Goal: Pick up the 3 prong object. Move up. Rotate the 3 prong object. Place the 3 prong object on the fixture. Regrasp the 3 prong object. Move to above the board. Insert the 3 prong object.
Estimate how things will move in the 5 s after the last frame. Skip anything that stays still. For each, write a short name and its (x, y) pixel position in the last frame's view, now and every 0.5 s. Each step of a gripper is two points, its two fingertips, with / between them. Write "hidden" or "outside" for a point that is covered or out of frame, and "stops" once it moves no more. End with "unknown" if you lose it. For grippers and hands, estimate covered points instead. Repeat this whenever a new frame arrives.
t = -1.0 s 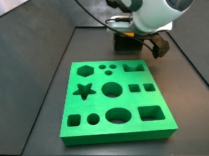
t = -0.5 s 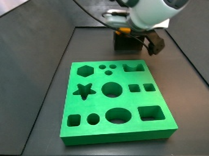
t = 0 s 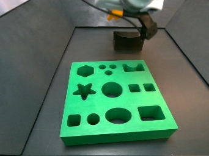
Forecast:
orange three-prong object: (116, 13) hidden hidden hidden hidden hidden (105, 1) (109, 12) (113, 28) (113, 40) (109, 51)
gripper: (122, 16)/(113, 15) outside outside outside outside outside outside (124, 5)/(106, 2) (123, 30)/(109, 25) (119, 46)/(109, 40) (115, 56)/(107, 49)

